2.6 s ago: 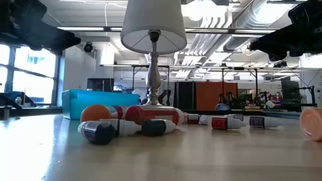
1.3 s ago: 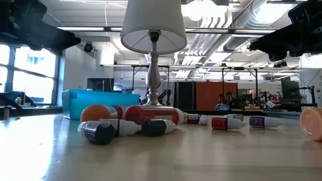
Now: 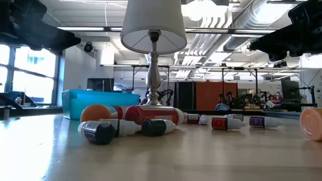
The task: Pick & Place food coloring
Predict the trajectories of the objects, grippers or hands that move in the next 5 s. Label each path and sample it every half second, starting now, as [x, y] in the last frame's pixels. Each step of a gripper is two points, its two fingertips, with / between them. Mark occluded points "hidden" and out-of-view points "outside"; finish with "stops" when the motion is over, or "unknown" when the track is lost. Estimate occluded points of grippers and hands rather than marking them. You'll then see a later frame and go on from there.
robot's left gripper: [80, 40]/[74, 36] [80, 40]/[74, 36] [80, 40]/[74, 36] [80, 40]/[74, 36] [80, 40]/[74, 36] [80, 40]/[74, 36] [82, 40]/[78, 40] [83, 41]/[79, 42] [81, 39]/[76, 38] [81, 40]/[76, 38] [78, 27]/[70, 21]

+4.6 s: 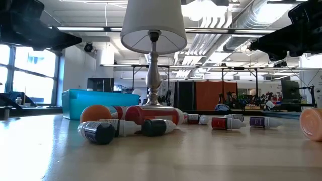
large orange bottle with yellow tip: [98, 115] [98, 115] [98, 115] [98, 115] [98, 115] [98, 115] [96, 115] [93, 116] [90, 116] [85, 117] [76, 117]
small navy dropper bottle: [97, 132] [97, 132] [97, 132] [97, 132] [97, 132] [97, 132] [95, 133] [91, 133] [88, 134] stops
small black dropper bottle: [117, 128] [117, 128] [117, 128] [117, 128] [117, 128] [117, 128] [116, 128] [113, 128] [110, 128] stops
robot's left gripper: [81, 40]/[76, 38] [76, 23]/[68, 17] [71, 37]/[59, 30] [87, 23]/[83, 15] [102, 40]/[105, 29] [106, 87]/[118, 77] [103, 107]/[117, 101] [96, 114]/[111, 111] [101, 121]/[115, 116] [103, 122]/[115, 118] [113, 119]/[119, 117]
robot's right gripper: [259, 40]/[253, 44] [259, 40]/[253, 44] [259, 40]/[253, 43] [260, 26]/[254, 29] [255, 22]/[252, 26] [255, 21]/[251, 26] [256, 17]/[252, 23] stops

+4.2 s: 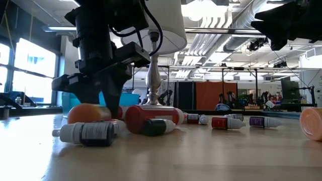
large orange bottle with yellow tip: [89, 116] [81, 117] [73, 117] [64, 118] [63, 118] [63, 118] [59, 118] [56, 116] [52, 115] [48, 117] [44, 118]
robot's left gripper: [98, 123]/[113, 119] [106, 121]/[114, 118] [118, 117]/[122, 115] [115, 92]/[118, 90] [105, 94]/[111, 89] [92, 115]/[99, 113] [93, 121]/[99, 120] [95, 121]/[102, 120] [88, 120]/[94, 121] [78, 120]/[87, 119] [79, 120]/[88, 120]

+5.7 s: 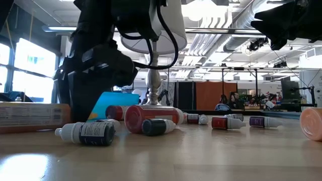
large orange bottle with yellow tip: [37, 118] [84, 76] [125, 19] [98, 47] [113, 81] [122, 85] [116, 91] [116, 98] [119, 100] stops
robot's left gripper: [66, 132]/[73, 135] [97, 103]/[101, 104] [140, 13]/[145, 15] [106, 38]/[112, 40] [120, 69]/[126, 69] [129, 73]/[135, 72] [116, 78]/[121, 77] [118, 89]/[124, 89] [121, 88]/[127, 89] [116, 84]/[126, 86] [120, 66]/[131, 67]

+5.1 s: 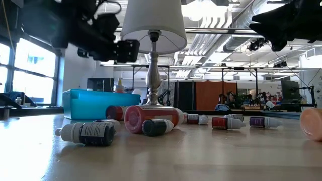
robot's left gripper: [119, 57]/[131, 59] [126, 73]/[128, 72] [127, 92]/[127, 92] [130, 96]/[130, 96] [127, 97]/[127, 97] [126, 98]/[126, 98] [125, 100]/[125, 100] [130, 94]/[130, 94] [128, 85]/[128, 85] [114, 92]/[114, 92] [116, 98]/[116, 98]
robot's right gripper: [252, 19]/[250, 25] [252, 19]/[250, 25] [252, 19]/[250, 25] [252, 19]/[250, 25] [251, 22]/[249, 30] [251, 28]/[248, 35] [251, 28]/[248, 36] [251, 28]/[248, 36] [250, 31]/[248, 39] stops

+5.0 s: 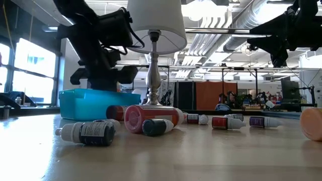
large dark red bottle: [126, 113] [126, 113] [126, 113] [126, 113] [126, 113] [126, 113] [126, 113] [126, 113] [127, 113] [123, 113] [117, 113]
robot's left gripper: [116, 97]/[116, 97] [115, 100]/[115, 100] [115, 100]/[115, 100] [139, 61]/[139, 61] [160, 42]/[160, 42] [169, 74]/[170, 75] [180, 97]/[178, 99] [179, 106]/[176, 110] [177, 115]/[174, 120] [175, 117]/[171, 122] [176, 108]/[175, 110]
robot's right gripper: [250, 32]/[248, 40] [250, 32]/[248, 40] [250, 32]/[248, 40] [251, 32]/[248, 40] [250, 27]/[246, 35] [247, 27]/[244, 35] [244, 32]/[242, 39] [243, 38]/[241, 44] stops

